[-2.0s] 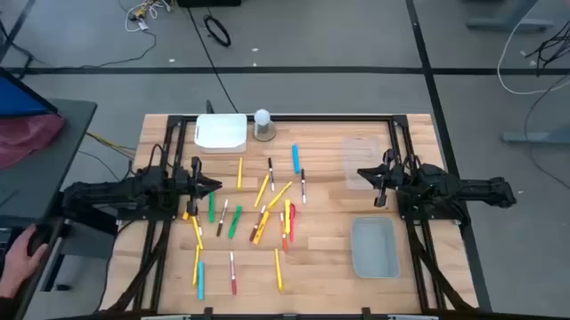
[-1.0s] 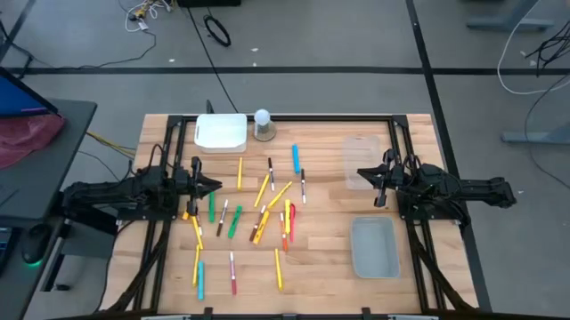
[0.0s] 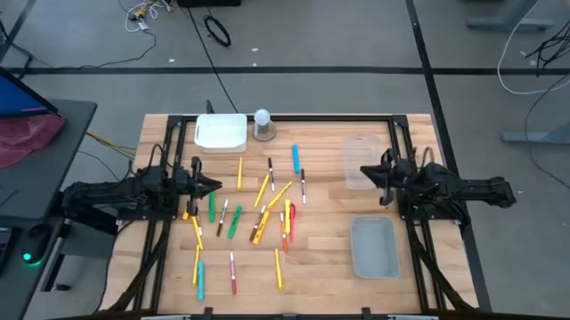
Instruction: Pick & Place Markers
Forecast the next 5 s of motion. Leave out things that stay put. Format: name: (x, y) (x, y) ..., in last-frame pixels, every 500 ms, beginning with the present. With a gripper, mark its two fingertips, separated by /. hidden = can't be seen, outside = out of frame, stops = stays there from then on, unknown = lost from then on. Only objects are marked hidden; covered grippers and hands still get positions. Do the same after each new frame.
black-capped white marker: (303, 186) (303, 186) (303, 186) hidden hidden hidden hidden hidden hidden hidden (364, 256)
blue highlighter: (296, 158) (296, 158) (296, 158) (296, 158) (296, 158) (289, 158) (282, 157) stops
robot's right gripper: (361, 168)/(361, 166) (350, 170)/(350, 168) (309, 183)/(311, 176) (298, 185)/(307, 177) (300, 187)/(308, 181) (306, 188)/(308, 187) (315, 202)/(316, 201) (347, 246)/(348, 246) (372, 244)/(373, 244) (365, 244)/(366, 244) (364, 245)/(365, 245)

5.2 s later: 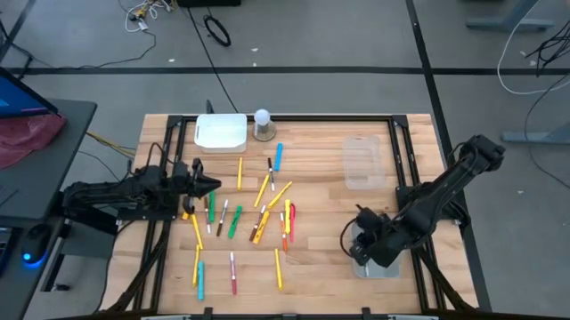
green highlighter: (235, 222) (235, 222) (235, 222) (235, 222) (235, 222) (235, 221) hidden hidden hidden (225, 132) (225, 132)
robot's left gripper: (221, 182)/(220, 185) (227, 186)/(227, 188) (238, 201)/(238, 202) (232, 218)/(237, 224) (233, 220)/(238, 224) (242, 219)/(244, 221) (219, 170)/(221, 174) (218, 132)/(219, 135) (221, 130)/(222, 134) (223, 135)/(224, 139) (222, 131)/(223, 139)
robot's right gripper: (352, 241)/(352, 240) (310, 206)/(310, 205) (298, 198)/(303, 191) stops

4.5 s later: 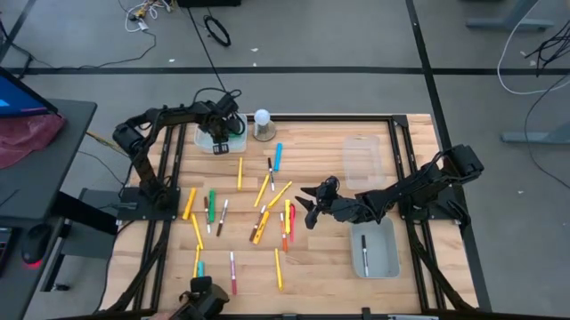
yellow marker: (280, 195) (280, 195) (280, 195) (280, 195) (280, 195) (281, 193) (284, 189) (298, 188) hidden hidden hidden
robot's left gripper: (223, 135)/(224, 139) (222, 131)/(223, 139) (219, 121)/(224, 130) (255, 167)/(256, 174) (257, 173)/(258, 180) (257, 174)/(258, 180) (257, 174)/(258, 180) (256, 174)/(258, 180) (256, 177)/(258, 184) stops
robot's right gripper: (295, 196)/(300, 189) (296, 197)/(301, 189) (293, 200)/(297, 191) (288, 194)/(288, 184) (281, 196)/(278, 186) (284, 193)/(283, 188) (287, 189)/(287, 188) (304, 190)/(304, 189) (365, 170)/(367, 169) (359, 167)/(360, 166) (359, 166)/(360, 166)

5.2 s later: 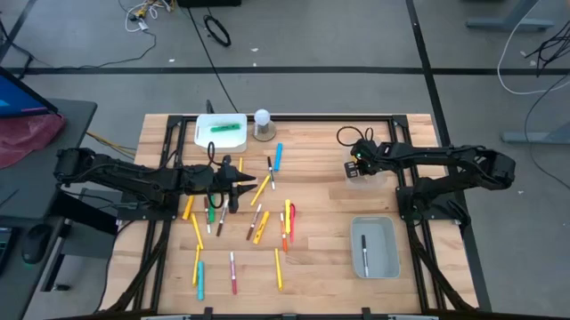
robot's left gripper: (256, 179)/(258, 185) (256, 179)/(258, 185) (257, 177)/(258, 184) (260, 176)/(260, 182) (259, 181)/(258, 188) (257, 183)/(259, 191) (242, 202)/(244, 210) (222, 198)/(228, 206) (212, 203)/(221, 208) stops
robot's right gripper: (360, 168)/(361, 168) (358, 163)/(363, 161) (341, 161)/(346, 157) (316, 195)/(315, 186) (298, 220)/(298, 210) stops

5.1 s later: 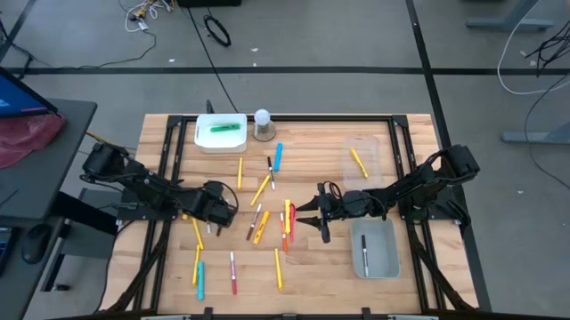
brown-capped white marker: (208, 214) (205, 215) (202, 215) (200, 216) (204, 215) (207, 215) (211, 214) (216, 214) (220, 214) (224, 213) (231, 213)
dark-brown-capped white marker: (222, 218) (222, 218) (222, 218) (222, 218) (222, 218) (222, 218) (222, 218) (223, 218) (228, 218) (232, 219) (240, 219)
robot's left gripper: (215, 201)/(223, 204) (218, 199)/(221, 201) (209, 189)/(213, 191) (215, 149)/(218, 153) (222, 123)/(223, 126) (227, 131)/(227, 135) (230, 135)/(230, 139) (231, 136)/(232, 140) (231, 134)/(232, 142) (231, 120)/(233, 131) (226, 110)/(230, 117)

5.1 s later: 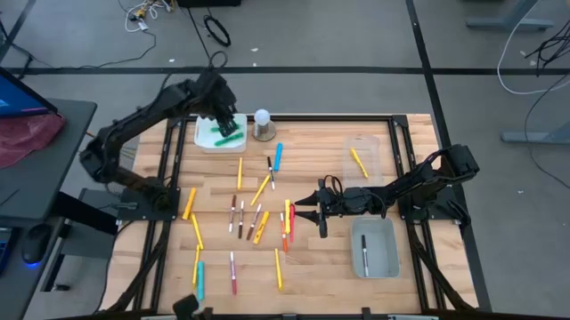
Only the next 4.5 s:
robot's left gripper: (230, 112)/(234, 119) (256, 156)/(257, 160) (257, 181)/(258, 184) (256, 184)/(257, 187) stops

